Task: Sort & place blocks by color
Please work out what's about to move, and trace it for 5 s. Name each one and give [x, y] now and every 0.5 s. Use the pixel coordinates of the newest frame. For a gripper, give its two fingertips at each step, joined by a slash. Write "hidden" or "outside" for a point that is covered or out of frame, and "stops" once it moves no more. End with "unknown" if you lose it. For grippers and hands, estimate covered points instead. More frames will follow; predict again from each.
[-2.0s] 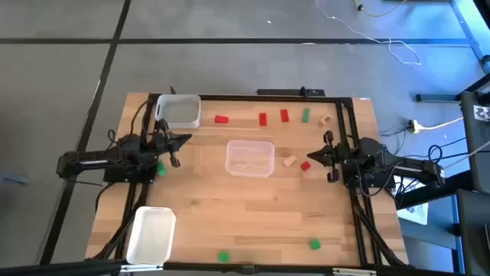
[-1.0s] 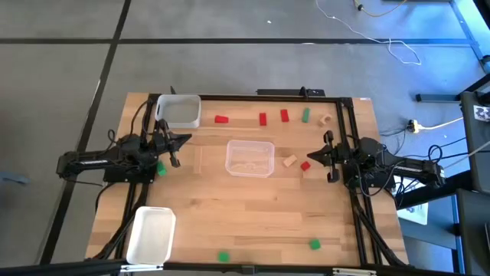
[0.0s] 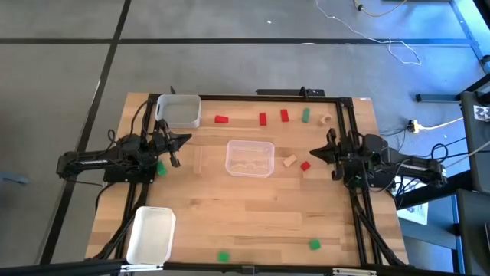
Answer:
robot's right gripper: [310, 152]/[310, 152] [308, 148]/[308, 148] [313, 150]/[313, 150] [314, 154]/[314, 153] [313, 153]/[314, 153] [312, 154]/[312, 154] [309, 158]/[312, 155] [306, 158]/[310, 154] [307, 164]/[312, 160] [315, 163]/[320, 159] [315, 163]/[318, 161]

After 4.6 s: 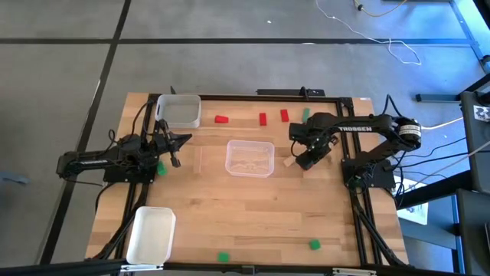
red cube: hidden hidden hidden [306, 165] [306, 164] [305, 164] [305, 163] [296, 157] hidden hidden hidden
robot's right gripper: [315, 164]/[319, 160] [315, 164]/[318, 160] [309, 164]/[316, 158] [306, 168]/[313, 161] [300, 169]/[308, 163] [301, 170]/[307, 163] [302, 168]/[306, 164] [296, 157]/[299, 152] [269, 149]/[272, 144] [251, 162]/[253, 157] [251, 167]/[253, 162]

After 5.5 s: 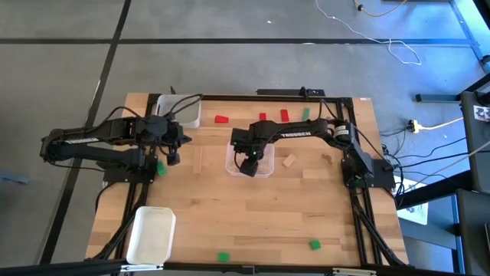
robot's left gripper: [192, 140]/[192, 140] [192, 140]/[192, 140] [192, 140]/[192, 140] [192, 140]/[192, 140] [189, 143]/[189, 143] [190, 143]/[190, 143] [188, 145]/[190, 145] [186, 147]/[197, 148] [187, 152]/[200, 154] [192, 158]/[205, 160] [190, 159]/[203, 162]
robot's right gripper: [249, 168]/[253, 160] [249, 157]/[252, 148] [270, 143]/[274, 133] [286, 155]/[290, 146] [287, 157]/[290, 148] [286, 156]/[290, 148] [286, 156]/[290, 148] [286, 156]/[290, 148] [286, 156]/[290, 148] [283, 154]/[285, 145] [274, 157]/[274, 146]

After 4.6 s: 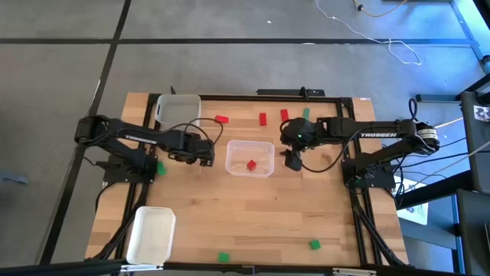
long wooden block: [198, 159] [198, 159] [198, 159] [198, 159] [197, 158] [196, 140] [190, 111] [187, 109] stops
robot's left gripper: [191, 158]/[204, 161] [191, 160]/[204, 162] [193, 158]/[205, 161] [194, 160]/[203, 163] [196, 161]/[201, 162] [196, 138]/[201, 139] [183, 109]/[188, 111] [185, 108]/[190, 110] [184, 110]/[191, 112] [184, 106]/[192, 109] [191, 101]/[198, 106]
robot's right gripper: [280, 155]/[282, 145] [272, 156]/[273, 145] [272, 156]/[272, 145] [271, 155]/[272, 144] [270, 153]/[270, 142] [268, 149]/[269, 138] [266, 143]/[269, 132] [265, 142]/[267, 131] [265, 142]/[267, 131] [265, 142]/[267, 131] [276, 143]/[281, 135]

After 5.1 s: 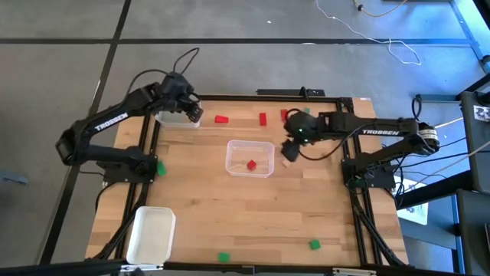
short wooden block: [289, 160] [289, 160] [289, 160] hidden hidden hidden hidden [261, 124] [258, 124] stops
robot's left gripper: [192, 101]/[199, 106] [200, 110]/[205, 117] [204, 117]/[208, 125] [204, 117]/[208, 124] [204, 117]/[208, 124] [204, 118]/[208, 125] [208, 117]/[211, 125] [228, 114]/[228, 125] [249, 118]/[249, 129] [255, 122]/[255, 131] [256, 124]/[256, 130]
robot's right gripper: [282, 145]/[288, 137] [297, 158]/[294, 147] [294, 164]/[289, 155] [292, 166]/[287, 158] [290, 164]/[284, 156] [287, 161]/[286, 158] [274, 145]/[274, 142] [259, 123]/[260, 120] [256, 124]/[257, 121] [256, 126]/[256, 123] [255, 129]/[255, 126]

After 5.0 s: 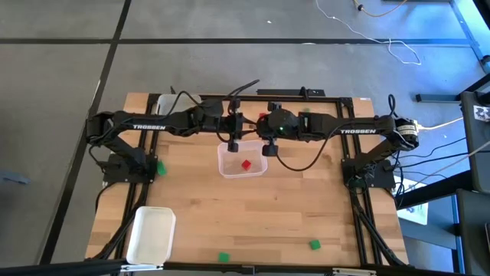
short wooden block: [256, 126] [252, 121] [250, 118] hidden [190, 111] [189, 114] stops
robot's left gripper: [256, 124]/[256, 130] [255, 126]/[255, 128] [228, 103]/[229, 106] [190, 101]/[191, 102] [183, 108]/[184, 110] [182, 109]/[187, 112] [185, 101]/[190, 104] [193, 101]/[197, 105] stops
robot's right gripper: [255, 129]/[255, 126] [254, 132]/[255, 125] [265, 123]/[268, 116] [270, 122]/[273, 115] [270, 123]/[273, 115] [271, 123]/[274, 115] [305, 136]/[311, 132] [325, 150]/[332, 147] [327, 158]/[333, 155] [328, 156]/[334, 153] [325, 156]/[329, 154]

